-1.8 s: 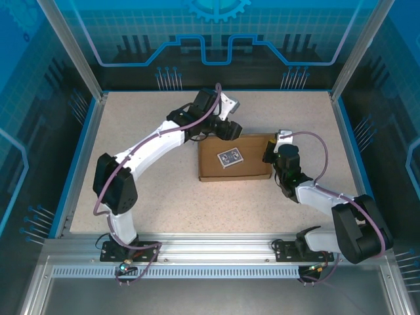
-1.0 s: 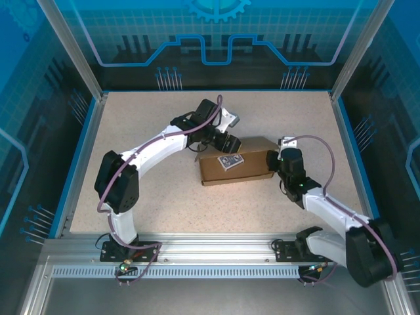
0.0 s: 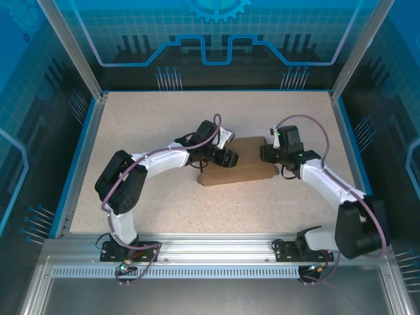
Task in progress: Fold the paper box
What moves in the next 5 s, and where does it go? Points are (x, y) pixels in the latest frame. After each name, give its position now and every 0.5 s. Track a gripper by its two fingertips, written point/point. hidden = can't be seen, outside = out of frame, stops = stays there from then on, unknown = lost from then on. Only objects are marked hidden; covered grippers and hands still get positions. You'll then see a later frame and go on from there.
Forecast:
robot's left gripper: (227, 157)/(237, 161) (227, 159)/(236, 163) (224, 155)/(235, 159) (203, 126)/(216, 128) (208, 133)/(221, 137) (209, 148)/(220, 150) (207, 148)/(219, 150) (210, 146)/(218, 147) (212, 150)/(218, 150) (214, 150)/(218, 151) (217, 154)/(222, 154)
robot's right gripper: (264, 151)/(275, 150) (261, 158)/(271, 158) (264, 153)/(276, 153) (243, 163)/(257, 159) (235, 164)/(246, 160) (237, 147)/(248, 145) (250, 157)/(264, 155) (245, 167)/(259, 169) (241, 163)/(254, 167) (243, 160)/(254, 163) (246, 158)/(256, 160)

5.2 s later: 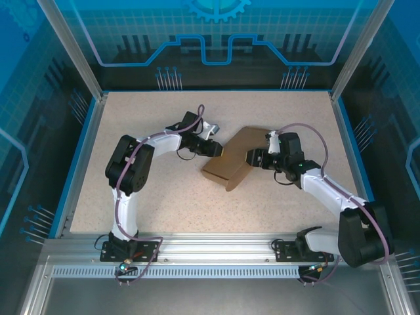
brown cardboard box: (240, 156) (242, 153) (238, 152) (237, 152) (237, 152) (236, 152) (236, 152) (236, 152) (234, 151) (232, 150) (231, 149)
robot's left gripper: (218, 154)/(223, 155) (222, 161)/(228, 162) (221, 164)/(228, 164) (201, 151)/(213, 153) (213, 160)/(228, 172) (219, 163)/(234, 177) (224, 161)/(242, 175) (226, 164)/(237, 172) (212, 155)/(221, 163) (203, 151)/(208, 159) (205, 153)/(209, 162)
robot's right gripper: (247, 156)/(257, 157) (244, 144)/(255, 144) (237, 142)/(247, 141) (235, 141)/(244, 140) (234, 141)/(244, 140) (234, 140)/(244, 139) (233, 140)/(243, 139) (234, 139)/(245, 138) (240, 134)/(257, 128) (258, 120)/(272, 111) (260, 122)/(266, 114)

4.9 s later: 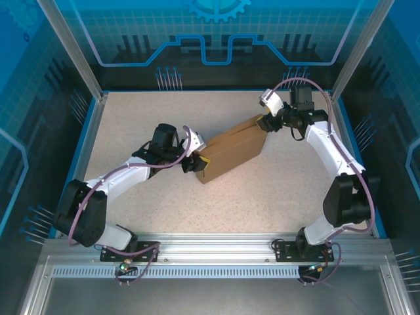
robot's left gripper: (205, 153)/(209, 161) (206, 153)/(209, 162) (206, 153)/(209, 162) (206, 154)/(209, 162) (206, 154)/(209, 162) (207, 153)/(210, 162) (207, 153)/(210, 162) (206, 154)/(210, 164) (203, 152)/(209, 165) (198, 144)/(207, 158) (184, 148)/(196, 154)
robot's right gripper: (258, 121)/(266, 112) (261, 124)/(264, 120) (261, 124)/(264, 120) (263, 123)/(264, 122) (264, 125)/(264, 124) (266, 126)/(267, 126) (267, 127)/(267, 127) (266, 129)/(267, 129) (265, 130)/(265, 129) stops

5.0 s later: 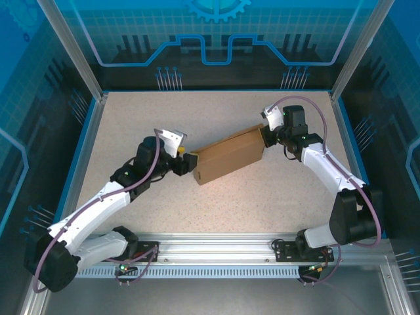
robot's left gripper: (184, 150)/(196, 156) (186, 159)/(193, 162) (188, 158)/(191, 159) (190, 158)/(190, 158) (193, 156)/(193, 156) (195, 158)/(195, 158) (196, 158)/(197, 158) (195, 159)/(201, 160) (190, 152)/(203, 156) (204, 139)/(216, 143) (215, 143)/(221, 146)

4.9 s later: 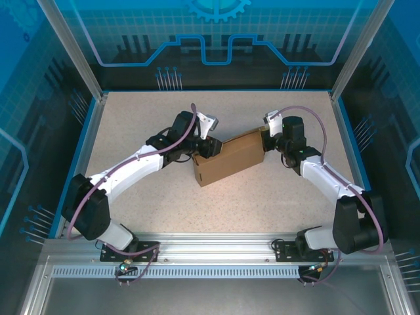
robot's left gripper: (214, 143)/(221, 146) (217, 145)/(222, 148) (219, 150)/(223, 152) (220, 150)/(224, 153) (220, 150)/(224, 152) (220, 150)/(224, 153) (219, 151)/(224, 154) (220, 153)/(226, 158) (219, 153)/(227, 160) (214, 149)/(225, 158) (201, 157)/(211, 162)
robot's right gripper: (263, 132)/(263, 132) (262, 132)/(263, 132) (262, 133)/(267, 132) (258, 137)/(268, 132) (256, 128)/(267, 124) (259, 127)/(269, 125) (261, 130)/(267, 129) stops

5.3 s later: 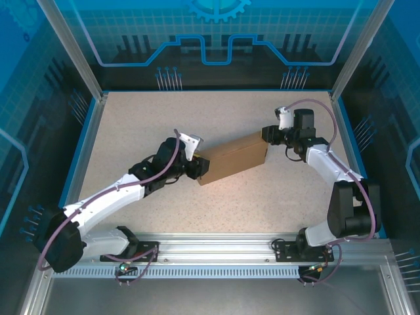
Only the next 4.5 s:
brown cardboard box: (232, 157) (231, 157) (231, 157) (230, 157) (230, 159) (230, 156) (224, 133) (224, 135) (225, 142) (225, 146)
robot's left gripper: (199, 159)/(208, 163) (200, 157)/(211, 161) (209, 138)/(225, 149) (220, 145)/(231, 157) (224, 150)/(230, 159) (224, 147)/(230, 157) (218, 129)/(223, 140) (221, 132)/(225, 142) (223, 143)/(229, 157) (224, 153)/(229, 169)
robot's right gripper: (262, 132)/(267, 132) (262, 131)/(268, 130) (261, 131)/(267, 131) (261, 131)/(267, 131) (260, 132)/(269, 131) (262, 126)/(275, 124) (263, 126)/(277, 124) (262, 131)/(276, 129) stops

